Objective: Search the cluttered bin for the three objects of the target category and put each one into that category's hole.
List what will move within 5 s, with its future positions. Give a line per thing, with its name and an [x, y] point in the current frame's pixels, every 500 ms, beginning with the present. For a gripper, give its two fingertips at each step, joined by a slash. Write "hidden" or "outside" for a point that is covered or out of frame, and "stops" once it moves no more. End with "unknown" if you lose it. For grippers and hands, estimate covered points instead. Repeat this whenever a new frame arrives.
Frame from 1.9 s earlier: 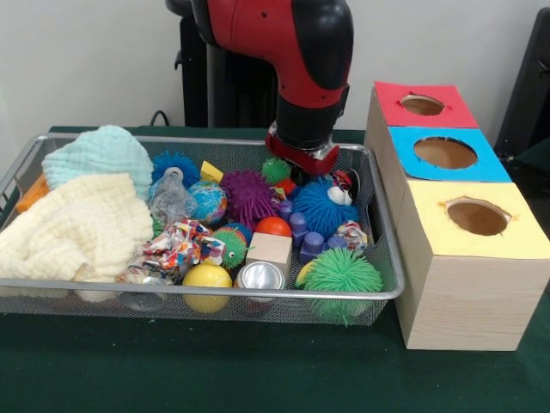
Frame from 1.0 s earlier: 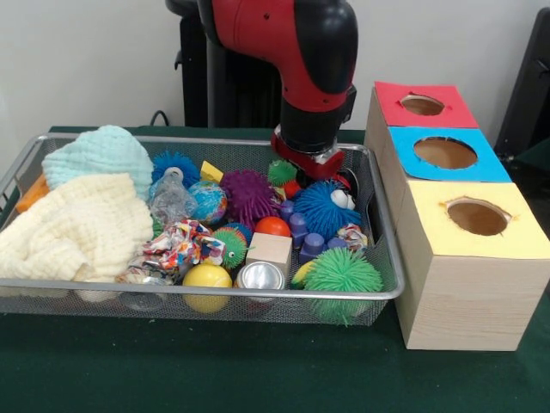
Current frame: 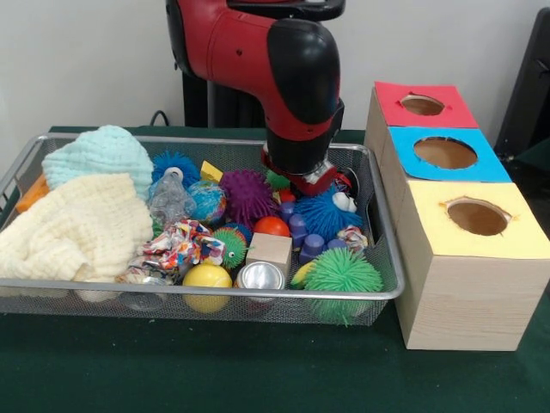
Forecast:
gripper: [293, 205]/[293, 205] [295, 211]/[295, 211] [297, 214]/[297, 214] [315, 195]/[315, 195] [339, 198]/[339, 198] [358, 212]/[358, 212] [350, 197]/[350, 197] [298, 192]/[298, 192] [234, 196]/[234, 196] [200, 192]/[200, 192] [200, 187]/[200, 187]

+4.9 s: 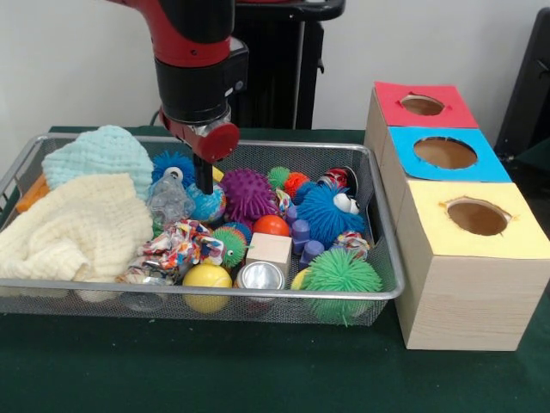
gripper: [199, 188]/[199, 188] [199, 186]/[199, 186] [177, 167]/[177, 167] [170, 159]/[162, 153] [175, 162]/[157, 150] [167, 152]/[149, 141] [120, 113]/[104, 102] [118, 110]/[102, 99] [106, 101]/[91, 90] [99, 98]/[85, 86] [98, 120]/[83, 108]

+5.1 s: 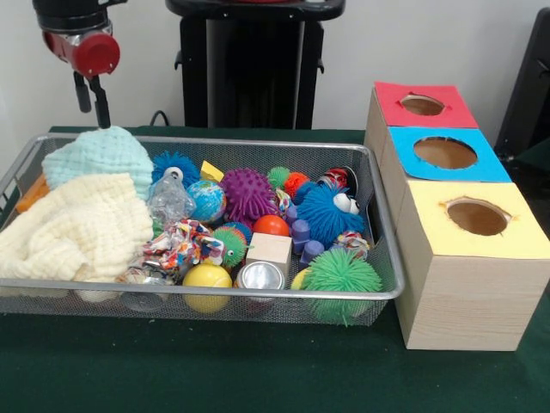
gripper: [97, 126]/[82, 114] [107, 141]/[89, 129] [115, 172]/[93, 159] [101, 196]/[77, 182] [88, 214]/[65, 199] [113, 259]/[90, 244] [131, 271]/[109, 256] [127, 276]/[105, 261] [113, 275]/[91, 259] [67, 257]/[45, 240] [45, 253]/[23, 235]

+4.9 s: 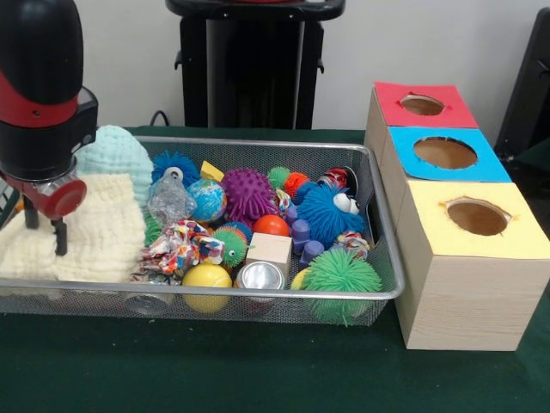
cream cloth: [72, 235] [66, 237] [63, 239] [60, 240] [58, 239] [53, 229] [46, 199] [46, 169] [47, 149] [54, 123] [65, 94]
gripper: [49, 248]/[27, 230] [29, 266]/[7, 247] [25, 274]/[4, 256] [12, 265]/[12, 265] [9, 261]/[9, 261] [3, 225]/[3, 225] outside [3, 129]/[3, 129] [16, 110]/[16, 110] [34, 90]/[34, 90] [49, 52]/[49, 52]

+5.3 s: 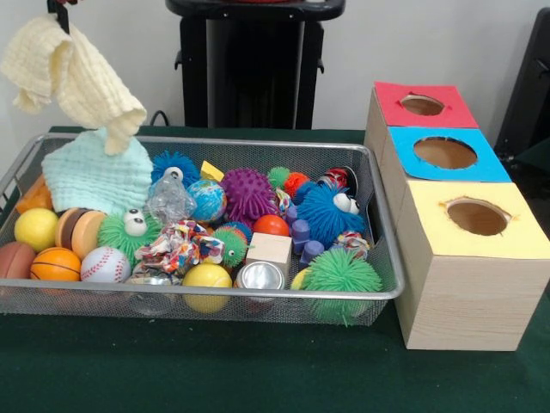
cream cloth: [73, 77] [78, 77] [114, 85] [167, 94] [205, 107] [211, 113] [215, 142] [217, 152] stops
gripper: [55, 40]/[55, 40] [62, 40]/[62, 40] [104, 47]/[104, 47] [159, 64]/[159, 64] [190, 80]/[190, 80] [195, 85]/[195, 85] [215, 89]/[190, 78] [206, 89]/[182, 78] [162, 84]/[141, 72] [129, 78]/[112, 66] [132, 100]/[114, 88]

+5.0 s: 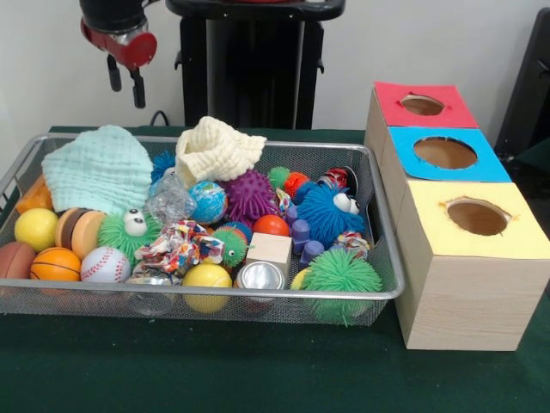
gripper: [132, 100]/[114, 88] [143, 139]/[124, 128] [134, 137]/[116, 126] [105, 118]/[89, 106] [97, 117]/[81, 105] [88, 114]/[73, 102] [56, 79]/[43, 67] [52, 87]/[38, 74] [52, 107]/[36, 95] [39, 127]/[22, 115] [24, 152]/[5, 139]

